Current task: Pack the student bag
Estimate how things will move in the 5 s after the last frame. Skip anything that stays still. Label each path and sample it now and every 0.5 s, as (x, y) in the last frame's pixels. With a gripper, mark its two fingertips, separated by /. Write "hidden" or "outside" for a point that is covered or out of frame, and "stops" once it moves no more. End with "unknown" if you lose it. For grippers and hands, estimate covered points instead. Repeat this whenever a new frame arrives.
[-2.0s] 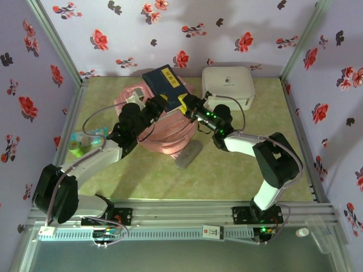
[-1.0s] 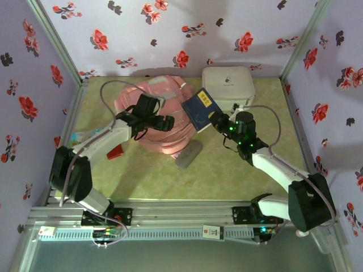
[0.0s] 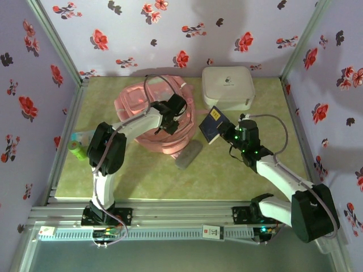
dark blue book with yellow label: (216, 125) (215, 123) (209, 120) (195, 116) (180, 112) (171, 115) (166, 111) (162, 107) (161, 107) hidden hidden
robot's left gripper: (165, 124)/(170, 127) (166, 119)/(167, 119) (163, 103)/(163, 103) (162, 97)/(162, 97) (161, 96)/(162, 96) (160, 96)/(161, 96) (159, 96)/(160, 96) (158, 96)/(159, 96) (158, 97)/(159, 97) (170, 110)/(171, 110) (160, 108)/(173, 106)
robot's right gripper: (220, 125)/(221, 126) (222, 122)/(223, 123) (219, 122)/(220, 123) (203, 123)/(203, 124) (190, 112)/(190, 113) (184, 119)/(184, 120) (178, 110)/(178, 111) (172, 107)/(175, 113) (187, 114)/(191, 122) (207, 124)/(215, 131) (205, 126)/(218, 133)

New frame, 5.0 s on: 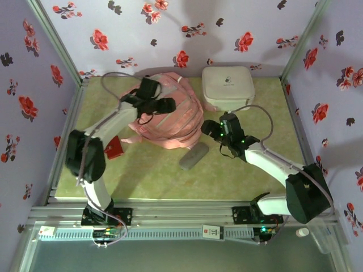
robot's left gripper: (159, 109)/(172, 106) (124, 134)/(134, 126) (128, 127)/(134, 122) (132, 125)/(133, 124) (129, 119)/(130, 119) (138, 124)/(138, 123) (141, 124)/(142, 124) stops
robot's right gripper: (205, 126)/(218, 133) (197, 126)/(211, 132) (191, 131)/(203, 135) (190, 133)/(198, 136) (189, 122)/(197, 124) (197, 116)/(208, 117) (166, 144)/(173, 142) (155, 137)/(161, 135) (155, 133)/(160, 131) (159, 131)/(160, 131) (179, 133)/(180, 133)

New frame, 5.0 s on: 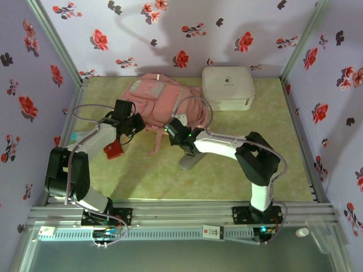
pink backpack: (164, 104) (159, 104) (155, 105) (151, 105) (150, 105) (150, 105) (150, 105) (152, 106) stops
robot's left gripper: (142, 125)/(142, 125) (141, 125)/(142, 124) (125, 123)/(133, 117) (130, 133)/(137, 124) (138, 134)/(142, 125) (140, 131)/(141, 129) (141, 131)/(141, 130) (140, 128)/(141, 127) (121, 129)/(130, 122) (130, 140)/(137, 131) (135, 136)/(138, 132)
robot's right gripper: (179, 133)/(180, 133) (186, 131)/(187, 131) (166, 135)/(166, 135) (154, 135)/(154, 135) (153, 135)/(153, 135) (159, 138)/(159, 138) (177, 134)/(177, 134) (176, 136)/(176, 136) (156, 140)/(156, 139) (151, 139)/(151, 139) (151, 139)/(151, 139)

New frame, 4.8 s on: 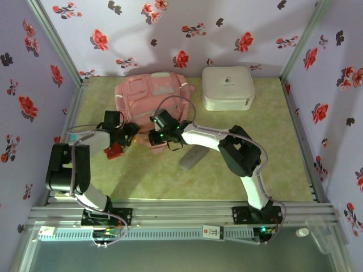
pink backpack: (153, 108) (153, 108) (153, 109) (153, 110) (153, 111) (153, 112) (153, 112) (153, 112) (153, 115) stops
robot's left gripper: (135, 137)/(139, 130) (136, 135)/(136, 134) (135, 135)/(136, 134) (133, 131)/(142, 126) (151, 129)/(161, 133) (156, 130)/(163, 135) (161, 133)/(163, 135) (161, 132)/(162, 132) (156, 132)/(160, 136) (165, 134)/(171, 140) (166, 136)/(167, 136)
robot's right gripper: (151, 139)/(151, 139) (158, 138)/(159, 138) (177, 133)/(177, 133) (174, 133)/(174, 133) (171, 134)/(171, 134) (171, 134)/(171, 134) (173, 134)/(173, 134) (181, 127)/(181, 127) (185, 124)/(185, 124) (178, 131)/(178, 131) (180, 132)/(181, 132)

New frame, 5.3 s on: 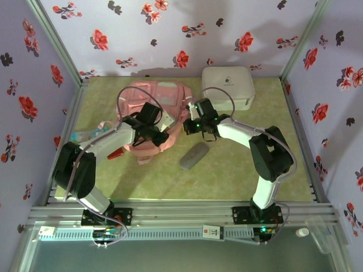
pink backpack: (153, 118) (153, 120) (154, 121) (154, 120) (154, 120) (152, 123) stops
robot's left gripper: (166, 137)/(166, 137) (163, 140)/(164, 141) (156, 136)/(164, 144) (153, 126)/(162, 136) (158, 126)/(160, 128) (152, 123)/(153, 124) stops
robot's right gripper: (186, 126)/(186, 126) (191, 119)/(191, 119) (196, 118)/(207, 117) (201, 121)/(215, 121) (200, 120)/(214, 120) (188, 111)/(199, 110) (183, 116)/(190, 114) (183, 117)/(187, 113) (183, 115)/(188, 110) (179, 115)/(183, 111) (180, 114)/(180, 114)

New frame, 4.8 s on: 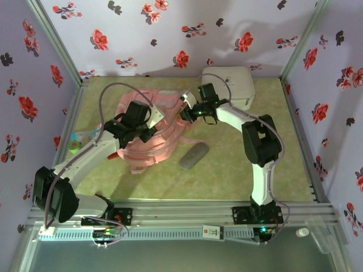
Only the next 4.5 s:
pink backpack: (151, 126) (155, 125) (159, 123) stops
robot's left gripper: (150, 125)/(151, 125) (152, 125)/(153, 126) (159, 123)/(159, 123) (162, 123)/(163, 124) (166, 122)/(167, 122) (167, 122)/(168, 122) (167, 122)/(168, 123) (161, 120)/(170, 124) (168, 136)/(176, 136) (173, 133)/(178, 131)
robot's right gripper: (179, 115)/(180, 114) (183, 115)/(183, 115) (182, 126)/(182, 125) (174, 135)/(174, 135) (185, 124)/(195, 123) (181, 113)/(188, 120) (176, 109)/(181, 117) (172, 112)/(177, 118) (171, 114)/(174, 117) (171, 114)/(173, 117)

